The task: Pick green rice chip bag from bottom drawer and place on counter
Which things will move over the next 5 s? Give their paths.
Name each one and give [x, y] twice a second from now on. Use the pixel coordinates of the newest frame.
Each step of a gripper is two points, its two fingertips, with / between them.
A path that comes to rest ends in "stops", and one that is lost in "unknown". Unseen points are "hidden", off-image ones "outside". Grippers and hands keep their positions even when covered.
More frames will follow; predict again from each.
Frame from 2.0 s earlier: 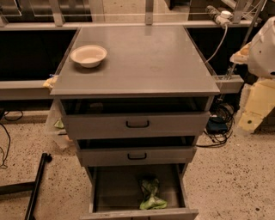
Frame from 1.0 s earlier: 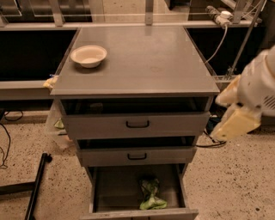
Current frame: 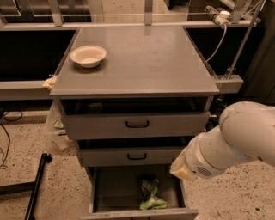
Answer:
robot gripper: [170, 173]/[171, 167] [168, 184]/[169, 179] [165, 196]/[166, 191] [159, 192]/[161, 187] [158, 192]/[160, 188] [154, 191]/[156, 187] [147, 187]/[149, 184] [145, 190]/[146, 186] [144, 191]/[145, 186] [147, 192]/[150, 187] [149, 193]/[153, 188]

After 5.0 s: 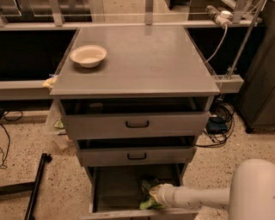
green rice chip bag: [152, 194] [152, 194] [152, 194] [152, 194] [152, 194] [151, 191] [151, 188] [149, 185] [148, 176] [149, 173] [149, 173]
robot gripper: [149, 193]/[153, 188] [145, 200]/[159, 182] [143, 200]/[160, 180] [143, 198]/[158, 181] [144, 199]/[160, 183] [148, 198]/[159, 188] [153, 197]/[158, 192] [153, 191]/[156, 185] [152, 178]/[155, 171] [151, 171]/[154, 165] [151, 171]/[154, 165]

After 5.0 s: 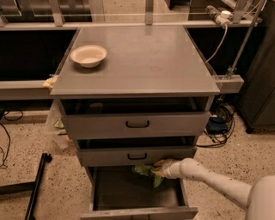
green rice chip bag: [149, 173] [155, 178] [160, 182] [163, 184] [163, 180] [164, 169] [165, 167] [167, 152] [171, 130] [170, 123] [171, 97]
robot gripper: [151, 171]/[154, 165] [158, 176]/[160, 170] [164, 180]/[165, 175] [167, 182]/[168, 176] [168, 176]/[168, 171] [170, 165]/[170, 160] [171, 162]/[170, 157] [172, 145]/[171, 140] [175, 120]/[173, 113] [175, 114]/[173, 107] [175, 87]/[173, 80]

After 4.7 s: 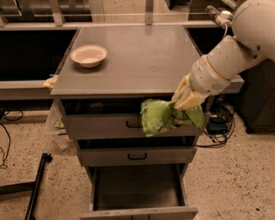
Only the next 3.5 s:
green rice chip bag: [170, 116] [171, 87] [172, 73] [171, 66] [171, 59] [170, 59] stops
robot gripper: [174, 107]/[172, 101] [175, 77]/[174, 70] [175, 63]/[174, 56] [175, 57]/[175, 50] [174, 51]/[175, 44] [173, 51]/[173, 45] stops

